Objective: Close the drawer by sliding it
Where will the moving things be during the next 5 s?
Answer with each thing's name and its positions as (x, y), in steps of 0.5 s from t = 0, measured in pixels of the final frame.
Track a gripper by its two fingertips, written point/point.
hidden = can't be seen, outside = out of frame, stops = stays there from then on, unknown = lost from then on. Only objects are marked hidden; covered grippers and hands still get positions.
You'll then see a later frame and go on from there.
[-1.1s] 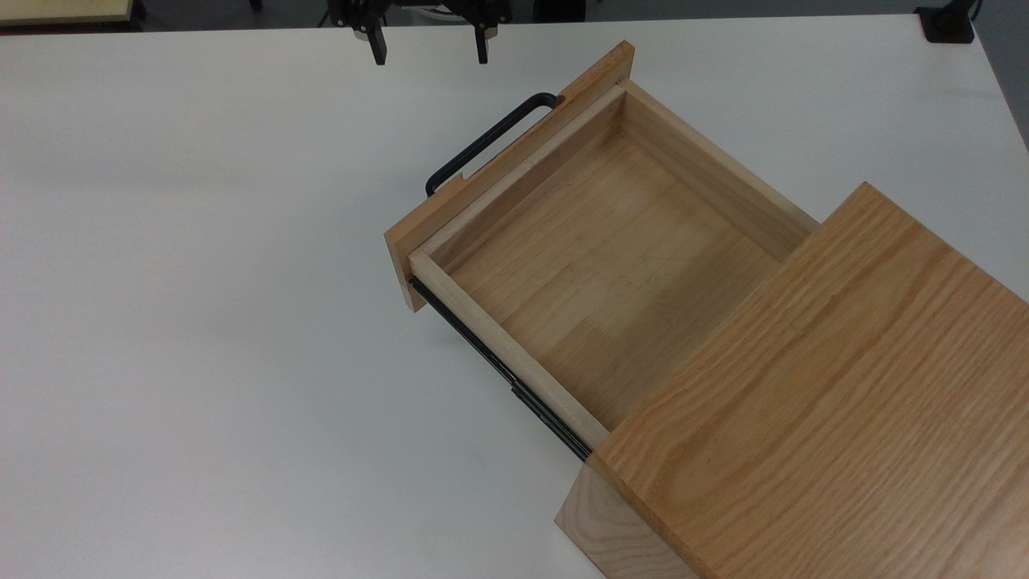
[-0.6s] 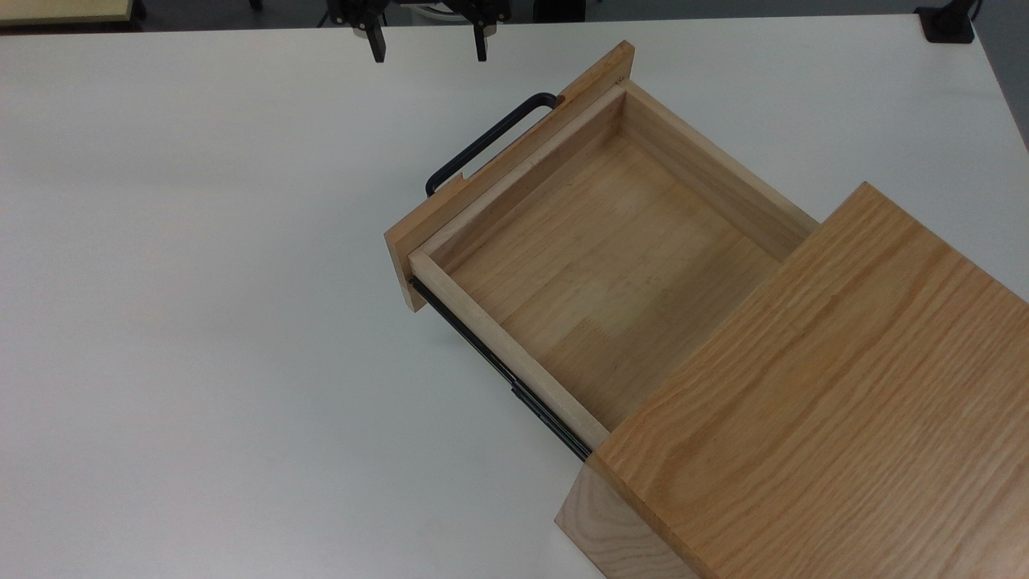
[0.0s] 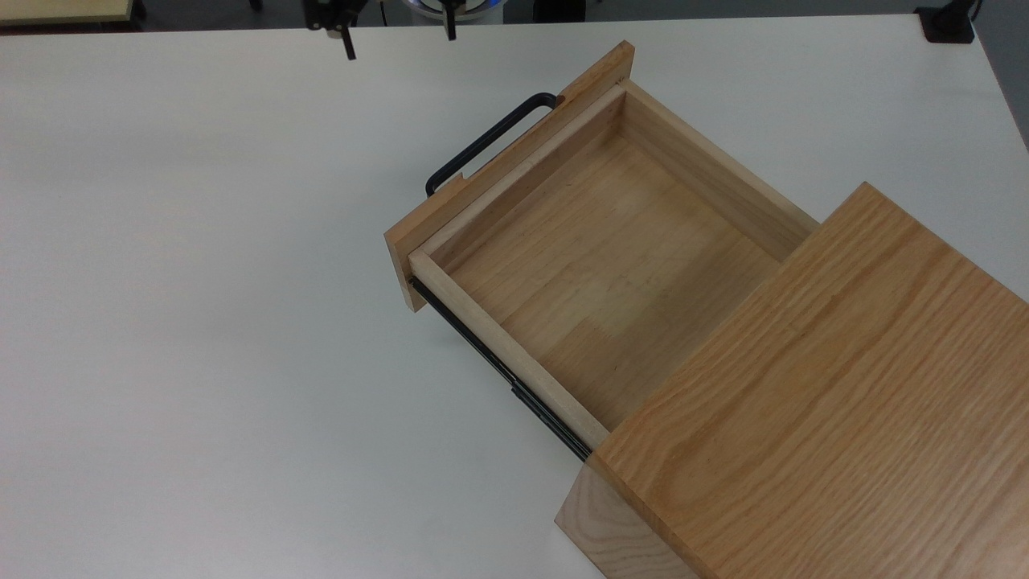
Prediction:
wooden drawer with black handle: (608, 262) (608, 262) (608, 262) (608, 262) (632, 283) (666, 311) (699, 337) (741, 373) (783, 407) (812, 432) (838, 454)
gripper: (357, 56)/(448, 40) (369, 68)/(437, 48) (443, 88)/(448, 87) (468, 135)/(469, 135) (492, 163)/(492, 163) (512, 186)/(512, 186) (541, 218)/(542, 218) (575, 260)/(575, 260) (622, 279)/(623, 279) (635, 312)/(635, 312) (652, 329)/(652, 329)

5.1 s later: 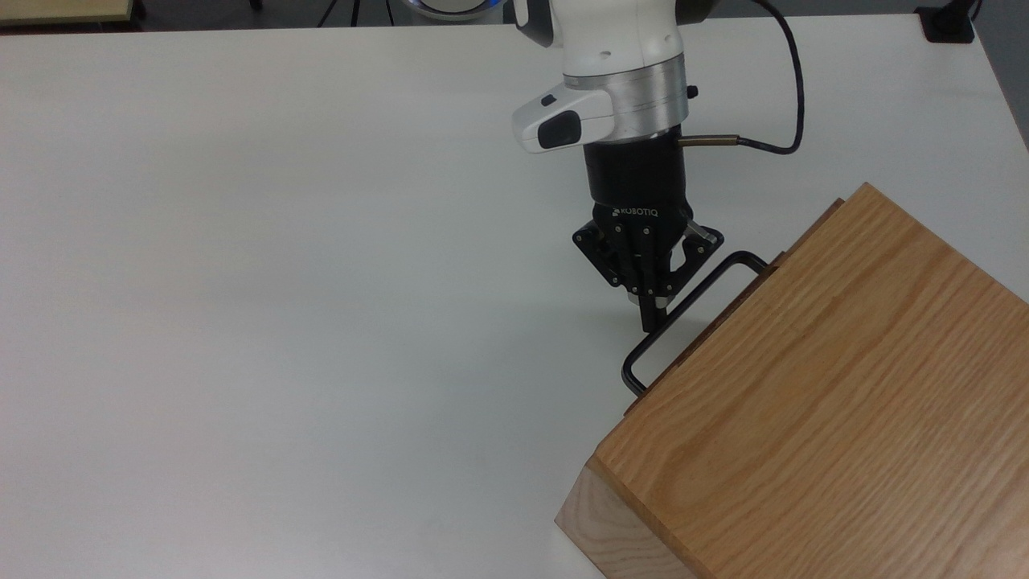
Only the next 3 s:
gripper: (655, 330)/(656, 330) (658, 334)/(658, 334) (604, 286)/(604, 286) (511, 110)/(512, 110) (471, 36)/(475, 37) (382, 33)/(425, 34) (347, 23)/(441, 32)

